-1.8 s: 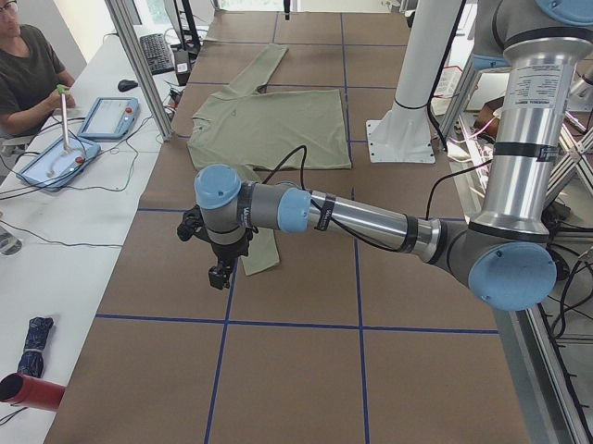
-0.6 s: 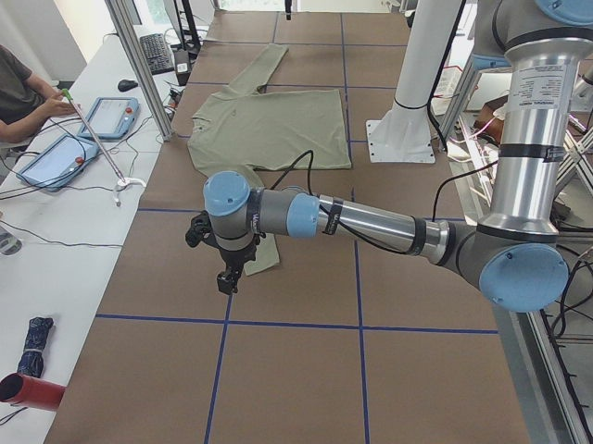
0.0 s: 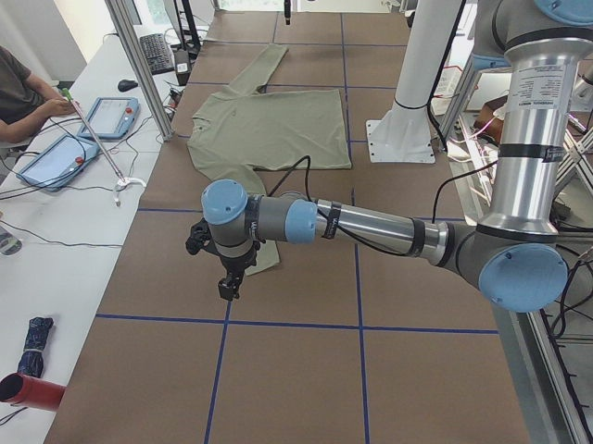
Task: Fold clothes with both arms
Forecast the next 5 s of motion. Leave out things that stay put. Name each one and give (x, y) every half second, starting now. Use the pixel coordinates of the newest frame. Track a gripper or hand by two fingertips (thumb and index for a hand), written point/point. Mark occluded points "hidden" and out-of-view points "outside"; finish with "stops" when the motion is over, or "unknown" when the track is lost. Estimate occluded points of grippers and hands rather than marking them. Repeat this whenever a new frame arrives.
robot's right gripper: (289, 26)/(289, 19) (279, 34)/(280, 28) (273, 42)/(274, 35) (271, 45)/(273, 39) (268, 45)/(272, 39) (269, 46)/(272, 40) (269, 47)/(273, 41) (270, 48)/(273, 44) (271, 46)/(271, 46) (269, 46)/(269, 46) (265, 49)/(265, 49)

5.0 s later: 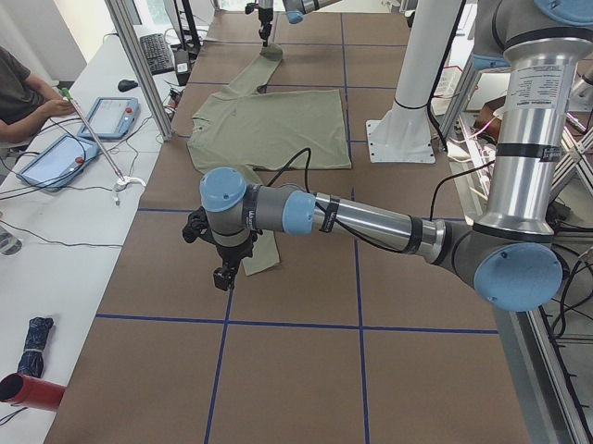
hand on the right: (63, 95)/(69, 102) (63, 95)/(69, 102) (63, 95)/(69, 102) (63, 95)/(69, 102) (63, 95)/(69, 102) (63, 95)/(69, 102) (63, 95)/(69, 102) (62, 96)/(67, 102) (61, 97)/(63, 104) (60, 98)/(58, 106) (59, 98)/(57, 106)
robot's left gripper: (230, 286)/(248, 258) (230, 283)/(248, 255) (230, 281)/(248, 253) (230, 280)/(248, 252) (237, 273)/(253, 247) (240, 283)/(250, 257) (250, 279)/(255, 256) (250, 274)/(255, 255) (248, 276)/(252, 259) (248, 276)/(252, 263) (247, 256)/(248, 255)
robot's right gripper: (265, 49)/(266, 48) (255, 76)/(255, 76) (242, 118)/(242, 118) (243, 145)/(244, 145) (245, 154)/(252, 149) (249, 132)/(260, 126) (258, 116)/(268, 112) stops

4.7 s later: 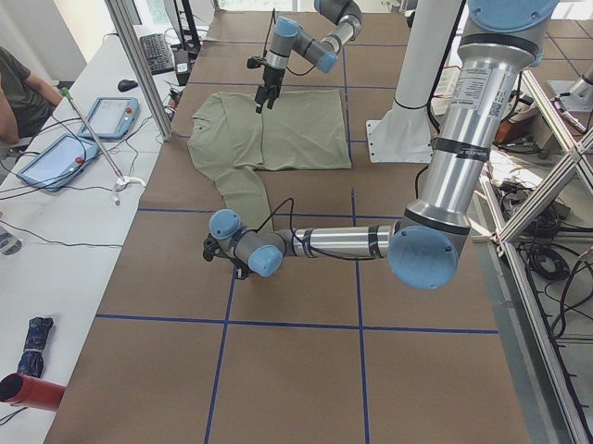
hand on the left: outside outside outside outside outside outside outside outside (56, 88)/(60, 96) (50, 101)/(54, 108) (42, 120)/(46, 125)
robot's left gripper: (249, 273)/(251, 265) (245, 237)/(245, 237) (244, 155)/(244, 154) (245, 98)/(245, 97) (246, 84)/(246, 83) (250, 76)/(249, 66) (265, 81)/(264, 69) (280, 98)/(279, 86) (283, 108)/(282, 96) (283, 114)/(282, 101) (283, 116)/(282, 104)
robot's right gripper: (258, 114)/(269, 110) (256, 110)/(267, 107) (254, 76)/(263, 73) (263, 48)/(270, 46) (270, 47)/(276, 43) (272, 49)/(278, 46) (284, 74)/(290, 68) (306, 93)/(312, 86) (320, 91)/(327, 85) (327, 92)/(334, 86) (331, 94)/(338, 88)

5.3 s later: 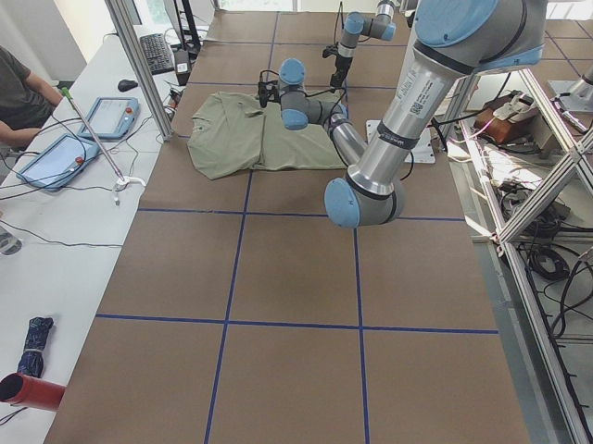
robot's left gripper: (283, 116)/(282, 104) (283, 116)/(282, 103) (284, 118)/(283, 105) (308, 136)/(305, 123) (341, 164)/(336, 153) (349, 170)/(343, 160) (351, 168)/(346, 160) (349, 164)/(348, 163) (355, 155)/(355, 155) (363, 156)/(363, 156) (357, 136)/(357, 136)
robot's right gripper: (333, 94)/(338, 89) (336, 93)/(337, 92) (338, 91)/(338, 91) (340, 87)/(340, 86) (340, 85)/(340, 85) (340, 85)/(340, 85) (340, 85)/(340, 85) (340, 86)/(340, 86) (344, 85)/(344, 85) (359, 84)/(360, 84) (360, 77)/(360, 77)

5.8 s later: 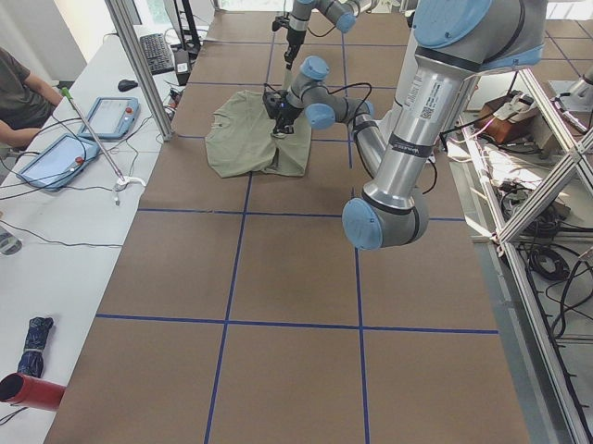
olive green long-sleeve shirt: (259, 132) (256, 132) (253, 132) (251, 132) (251, 132) (251, 132) (251, 132) (251, 132) (251, 132) (271, 128) (299, 121)
robot's left gripper: (276, 133)/(276, 133) (242, 152)/(242, 152) (222, 164)/(222, 164) (217, 167)/(217, 166) (216, 169)/(216, 167) (216, 167)/(215, 158) (218, 163)/(216, 153) (218, 163)/(217, 153) (218, 163)/(217, 153) (219, 157)/(218, 147) (237, 142)/(236, 132)
robot's right gripper: (290, 70)/(290, 70) (254, 76)/(254, 76) (240, 86)/(241, 86) (237, 87)/(237, 87) (236, 88)/(237, 86) (259, 87)/(264, 82) (282, 93)/(290, 88) (286, 99)/(295, 93) (290, 97)/(292, 96) (308, 91)/(308, 91) (355, 89)/(355, 89)

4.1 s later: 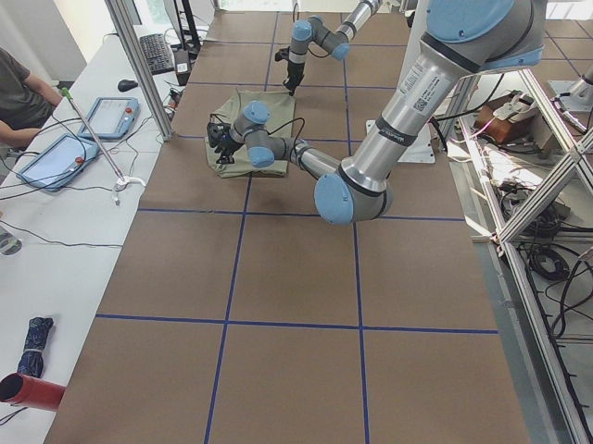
olive green long-sleeve shirt: (251, 132) (279, 126) (307, 119) (321, 116) (321, 116) (321, 116) (321, 116) (321, 116) (310, 120) (297, 125) (284, 130)
robot's left gripper: (218, 163)/(217, 153) (222, 152)/(221, 142) (243, 138)/(242, 128) (265, 134)/(263, 122) (294, 153)/(288, 141) (309, 161)/(302, 149) (312, 162)/(306, 152) (308, 160)/(305, 154) (295, 157)/(295, 156) (251, 146)/(251, 146) (212, 140)/(212, 139)
robot's right gripper: (292, 96)/(292, 96) (320, 90)/(320, 89) (371, 90)/(371, 90) (383, 94)/(387, 88) (340, 88)/(350, 82) (322, 86)/(333, 81) (321, 87)/(332, 82) (321, 88)/(332, 83) (321, 89)/(332, 84) (320, 90)/(331, 86) (319, 93)/(330, 89)

